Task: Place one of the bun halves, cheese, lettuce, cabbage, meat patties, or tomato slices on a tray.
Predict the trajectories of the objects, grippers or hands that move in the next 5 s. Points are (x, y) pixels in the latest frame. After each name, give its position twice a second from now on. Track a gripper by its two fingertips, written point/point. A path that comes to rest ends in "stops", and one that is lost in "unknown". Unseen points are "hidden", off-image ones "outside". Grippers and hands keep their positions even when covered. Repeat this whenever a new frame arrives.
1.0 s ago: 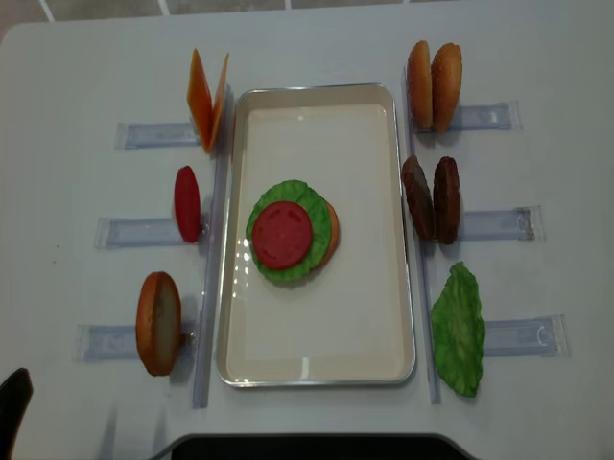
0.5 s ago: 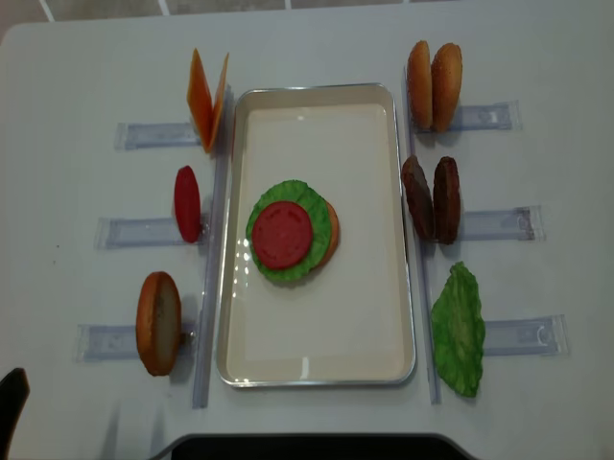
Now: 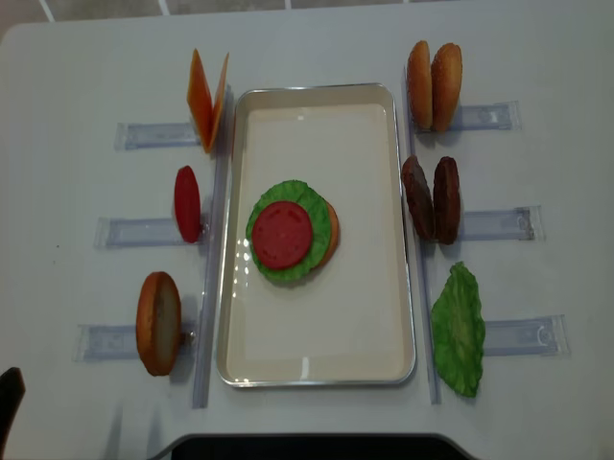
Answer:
brown meat patty: (418, 197) (418, 197) (418, 197) (418, 197) (418, 197) (418, 197) (419, 198) (421, 198) (420, 198) (376, 188) (262, 176)
right black gripper: outside outside outside (495, 121)/(556, 115) (386, 150)/(443, 138) (376, 184)/(431, 176) (387, 204)/(436, 197) (403, 203)/(433, 198) (414, 201)/(427, 198) (373, 192)/(386, 188) (258, 177)/(268, 180)
left black gripper: (16, 368)/(0, 364) (16, 368)/(0, 364) (15, 368)/(0, 364) (12, 368)/(0, 364) (7, 367)/(0, 363) (4, 367)/(0, 363) (2, 367)/(0, 363) outside outside outside outside

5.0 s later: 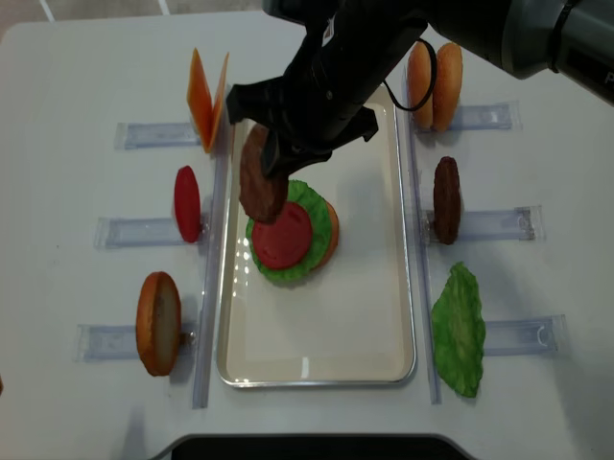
brown meat patty: (263, 173) (253, 201) (256, 219) (265, 227) (268, 239) (269, 248) stops
right black gripper: (259, 174)/(269, 178) (249, 201)/(257, 206) (252, 218)/(260, 222) (260, 225)/(268, 229) (270, 231)/(287, 228) (287, 190)/(326, 175) (339, 127)/(391, 107) (444, 80)/(489, 64) (576, 27)/(597, 19) outside outside

